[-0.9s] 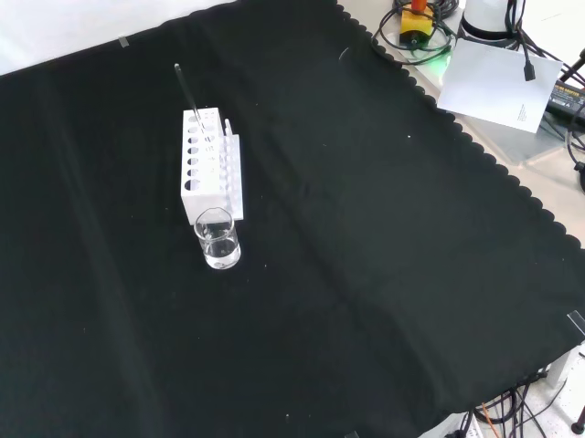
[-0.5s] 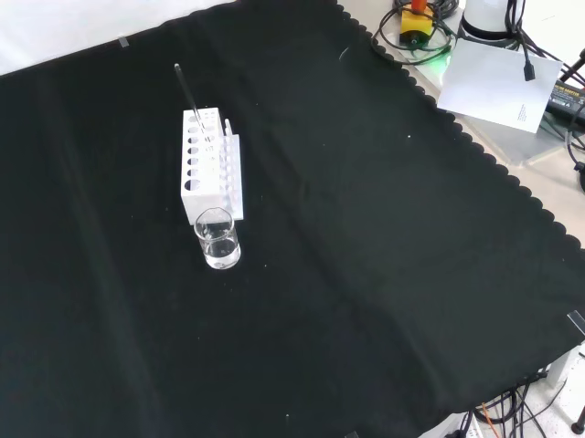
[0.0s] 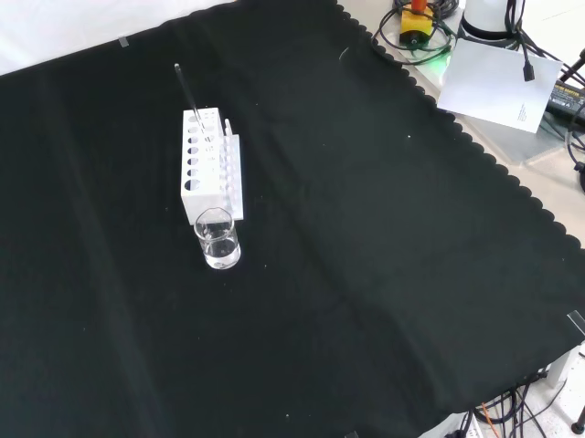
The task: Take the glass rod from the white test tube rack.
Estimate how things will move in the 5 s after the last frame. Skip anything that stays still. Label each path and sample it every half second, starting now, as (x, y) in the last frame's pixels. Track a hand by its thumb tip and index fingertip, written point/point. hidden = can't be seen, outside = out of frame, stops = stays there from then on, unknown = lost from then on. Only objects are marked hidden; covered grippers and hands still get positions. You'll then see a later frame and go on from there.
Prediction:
white and black robot hand: outside outside outside outside (210, 9)/(142, 0) (199, 25)/(129, 10) (190, 50)/(128, 44) (193, 66)/(147, 66) (195, 76)/(163, 79) (195, 79)/(174, 80) (195, 81)/(177, 81)

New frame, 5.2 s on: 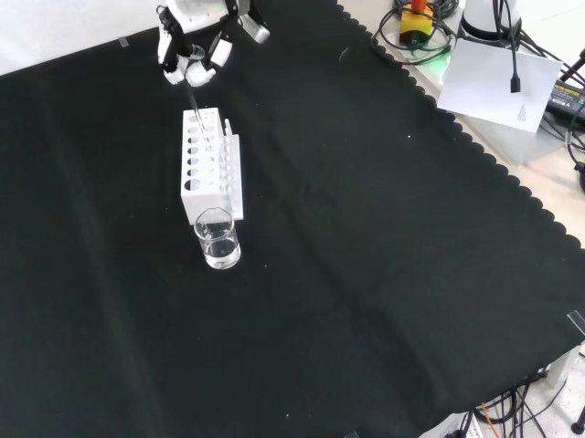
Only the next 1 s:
clear glass rod: (196, 107) (195, 90) (197, 52)
white and black robot hand: (194, 79)/(175, 79) (195, 54)/(176, 53) (207, 12)/(189, 6)

